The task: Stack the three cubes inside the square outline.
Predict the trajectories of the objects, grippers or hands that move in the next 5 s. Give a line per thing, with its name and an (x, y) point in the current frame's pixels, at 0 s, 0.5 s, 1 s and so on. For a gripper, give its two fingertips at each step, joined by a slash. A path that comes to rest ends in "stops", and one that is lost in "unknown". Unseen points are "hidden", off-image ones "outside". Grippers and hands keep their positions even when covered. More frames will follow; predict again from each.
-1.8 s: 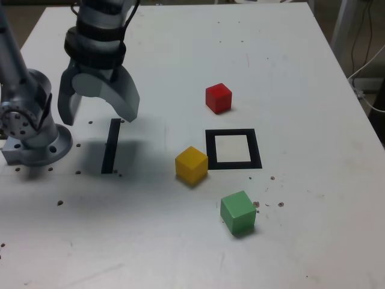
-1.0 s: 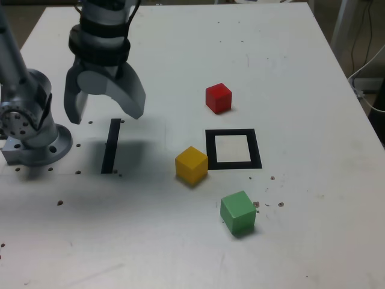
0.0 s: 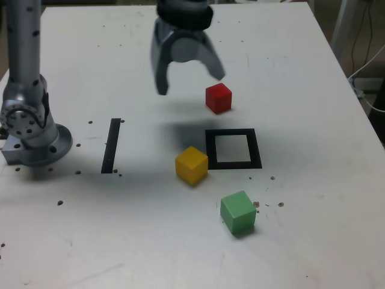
red cube: (218, 98) (218, 98) (218, 98) (218, 98) (218, 98) (217, 96) (221, 110) (230, 129) (231, 134) (231, 138) (231, 138)
gripper: (213, 94)/(163, 88) (229, 87)/(187, 84) (230, 99)/(194, 95) (226, 105)/(201, 102) (213, 108)/(205, 107) (212, 105)/(203, 104) (216, 119)/(207, 117) (227, 139)/(217, 136) (227, 145)/(217, 143) (254, 152)/(215, 142) (260, 148)/(213, 137)

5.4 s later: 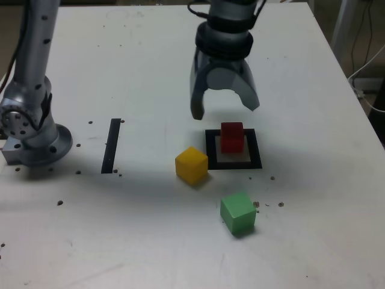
yellow cube: (191, 165) (191, 165) (191, 165) (191, 165) (187, 165) (183, 165) (180, 158) (202, 128) (223, 108) (231, 111) (232, 117)
gripper: (251, 119)/(200, 112) (219, 129)/(167, 113) (219, 154)/(170, 130) (216, 172)/(172, 147) (204, 183)/(172, 163) (182, 171)/(172, 165) (181, 167)/(172, 161) (195, 122)/(184, 119) (228, 117)/(217, 114) (231, 120)/(220, 117) (233, 127)/(221, 124)

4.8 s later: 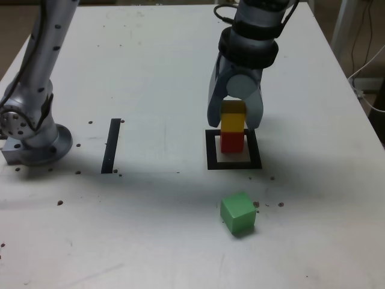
green cube: (238, 213) (238, 213) (238, 213) (238, 213) (238, 213) (238, 213) (238, 213) (236, 212) (233, 211) (230, 210) (230, 199)
gripper: (232, 125)/(221, 123) (264, 134)/(215, 122) (264, 135)/(214, 123) (260, 112)/(204, 101) (260, 145)/(201, 121) (265, 194)/(214, 155) (265, 227)/(215, 185) (258, 237)/(215, 199) (234, 231)/(213, 212) (227, 226)/(214, 213) (224, 222)/(213, 212)

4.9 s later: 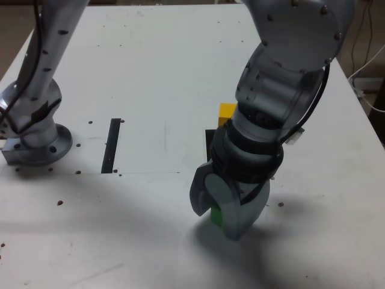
green cube: (229, 210) (231, 155) (245, 95) (240, 95) (234, 95) (230, 95) (231, 97) (232, 100) stops
gripper: (225, 225)/(214, 214) (229, 172)/(217, 164) (249, 109)/(236, 105) (222, 96)/(209, 93) (225, 100)/(213, 98) (231, 107)/(219, 104) (272, 116)/(217, 102) (268, 105)/(212, 92) (203, 89)/(148, 77) (150, 115)/(96, 102) (142, 141)/(90, 131)

